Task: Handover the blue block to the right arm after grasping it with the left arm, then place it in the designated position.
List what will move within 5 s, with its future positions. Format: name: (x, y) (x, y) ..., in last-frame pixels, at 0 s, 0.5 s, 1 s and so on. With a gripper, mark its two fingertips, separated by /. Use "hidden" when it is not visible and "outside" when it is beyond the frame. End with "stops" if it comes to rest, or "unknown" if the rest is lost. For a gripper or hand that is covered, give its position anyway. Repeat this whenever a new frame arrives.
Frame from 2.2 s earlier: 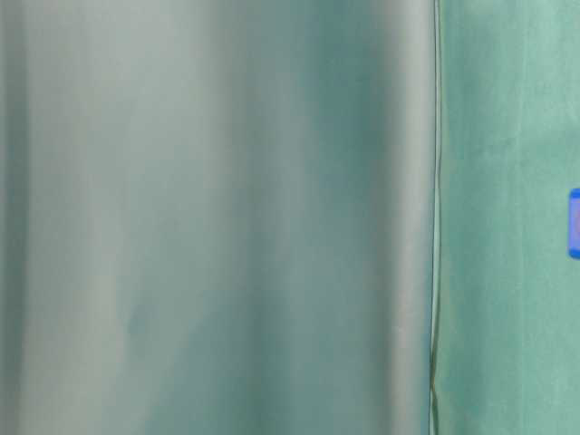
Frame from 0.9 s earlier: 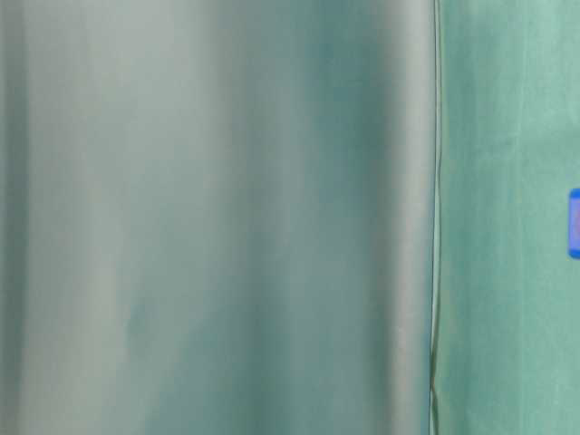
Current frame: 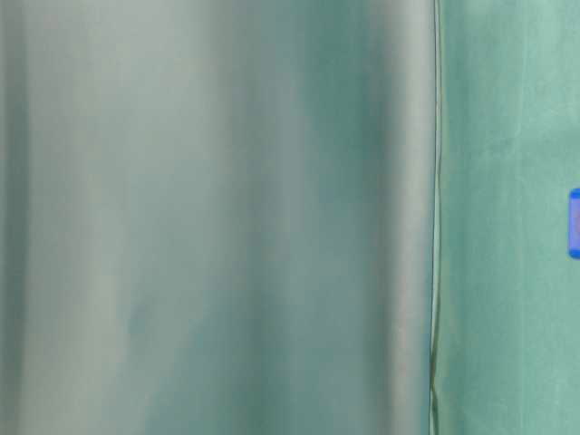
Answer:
left gripper: outside outside (91, 283)/(120, 273) (118, 207)/(144, 211) (228, 198)/(226, 194) (272, 205)/(265, 199) (277, 207)/(271, 201) (277, 207)/(270, 201) (305, 209)/(299, 204) (416, 213)/(405, 212) (543, 217)/(525, 219)

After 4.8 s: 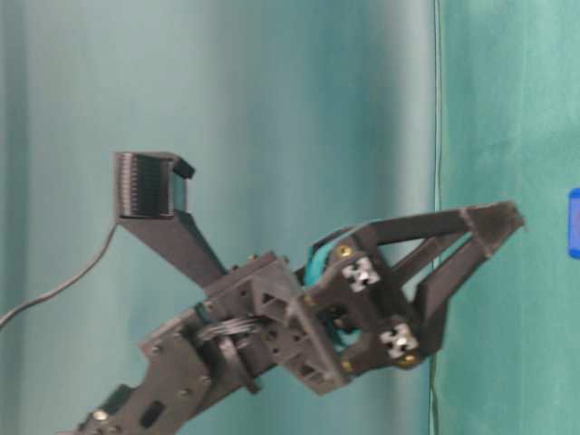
blue block: (575, 223) (575, 223) (575, 223) (575, 223) (575, 224) (542, 224) (423, 222) (205, 223) (128, 232) (124, 229) (121, 227)
left gripper: (518, 214)/(498, 216) (578, 222)/(566, 223) (578, 224)/(578, 224) (578, 221)/(578, 221) (578, 221)/(578, 222) (561, 221)/(557, 223) (467, 214)/(454, 220) (237, 210)/(234, 219) (152, 215)/(169, 223) (149, 212)/(165, 221) (145, 210)/(162, 219)

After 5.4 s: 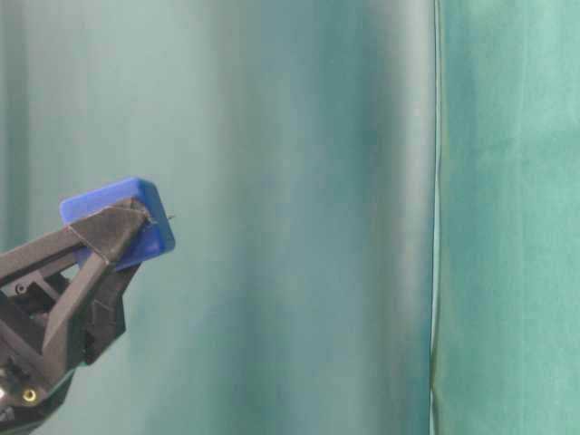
blue block: (118, 225) (82, 257) (69, 269) (70, 269) (71, 269) (71, 269) (71, 269) (72, 269) stops
left gripper: (142, 208)/(159, 217) (96, 234)/(123, 234) (81, 244)/(109, 241) (82, 244)/(111, 241) (82, 244)/(111, 241) stops

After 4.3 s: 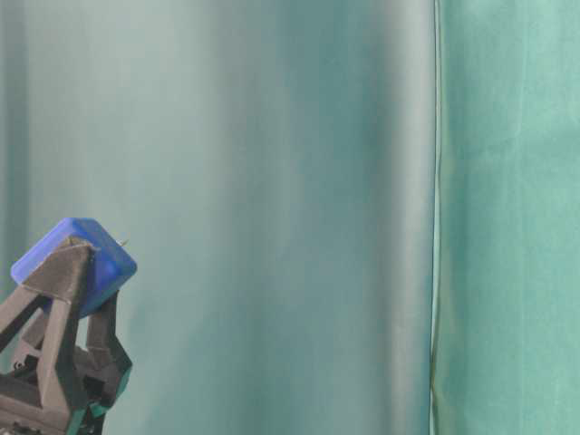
blue block: (74, 269) (76, 269) (75, 270) (75, 270) (84, 269) (85, 269) (87, 270) (92, 270) (93, 264) (93, 241) (96, 196)
left gripper: (85, 243)/(114, 241) (87, 244)/(116, 242) (86, 245)/(116, 243) (88, 245)/(116, 244) (97, 244)/(123, 244) (98, 244)/(124, 244) (101, 245)/(126, 245) (89, 254)/(120, 251) (84, 270)/(119, 262) (85, 295)/(119, 282) (79, 331)/(114, 312)
right gripper: outside (124, 171)/(15, 191) (125, 225)/(15, 241) (127, 294)/(16, 305) (137, 290)/(27, 302) (139, 290)/(28, 302) (141, 290)/(30, 303) (146, 288)/(36, 300) (146, 281)/(44, 300) (144, 257)/(51, 283) (143, 212)/(55, 239)

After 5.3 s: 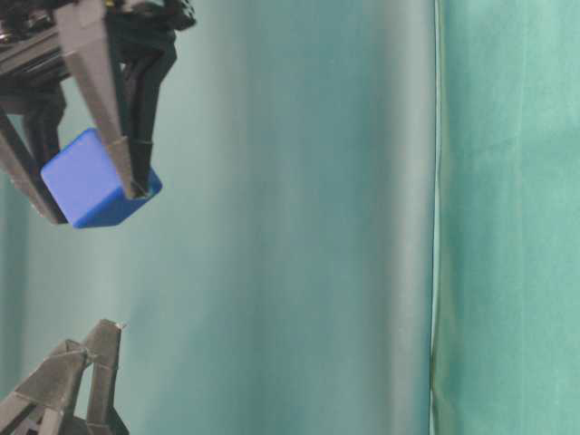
blue block: (100, 179) (101, 180) (116, 174) (117, 173) (118, 173) (118, 173) (124, 170) (176, 141) (209, 120) (218, 123) (279, 143)
right gripper: (138, 195)/(59, 221) (95, 205)/(67, 210) (104, 203)/(92, 201) (104, 204)/(95, 199) (104, 204)/(95, 199) (104, 204)/(95, 199) (111, 200)/(101, 196) (172, 172)/(159, 171) (210, 153)/(195, 156) (220, 156)/(205, 158) (286, 178)/(267, 179)

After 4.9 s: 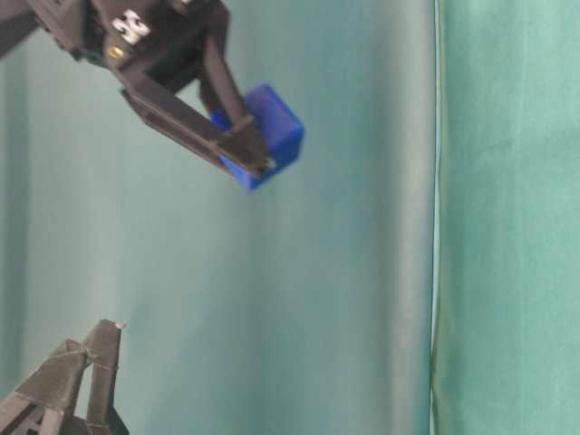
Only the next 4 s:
blue block: (257, 136) (373, 177) (457, 209) (521, 236) (571, 257) (572, 259) (572, 260) (572, 244) (572, 219)
right gripper: (263, 169)/(246, 171) (387, 213)/(363, 212) (472, 245)/(452, 243) (533, 272)/(524, 269) (578, 293)/(578, 289) (578, 297)/(578, 293) (578, 300)/(578, 294) (578, 300)/(563, 293) (578, 301)/(536, 291)

